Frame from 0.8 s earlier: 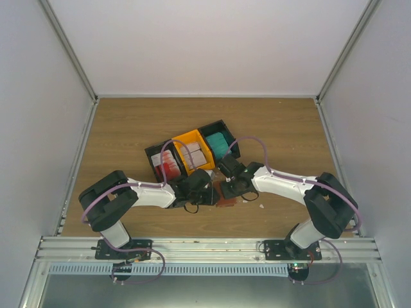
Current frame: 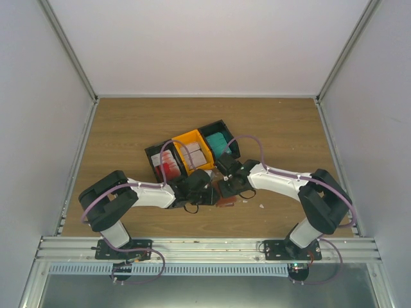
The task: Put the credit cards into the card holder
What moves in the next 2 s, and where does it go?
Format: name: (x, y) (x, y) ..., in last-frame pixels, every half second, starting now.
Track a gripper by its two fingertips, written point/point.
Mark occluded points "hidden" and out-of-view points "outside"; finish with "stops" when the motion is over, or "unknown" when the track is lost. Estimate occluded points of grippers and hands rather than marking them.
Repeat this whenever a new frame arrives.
robot's left gripper: (214, 197)/(219, 198) (207, 193)/(216, 193) (185, 165)/(204, 169) (138, 147)/(160, 154) (122, 149)/(148, 155)
robot's right gripper: (226, 192)/(226, 191) (222, 181)/(232, 179) (233, 181)/(251, 180) (275, 151)/(303, 153) (303, 152)/(331, 158)

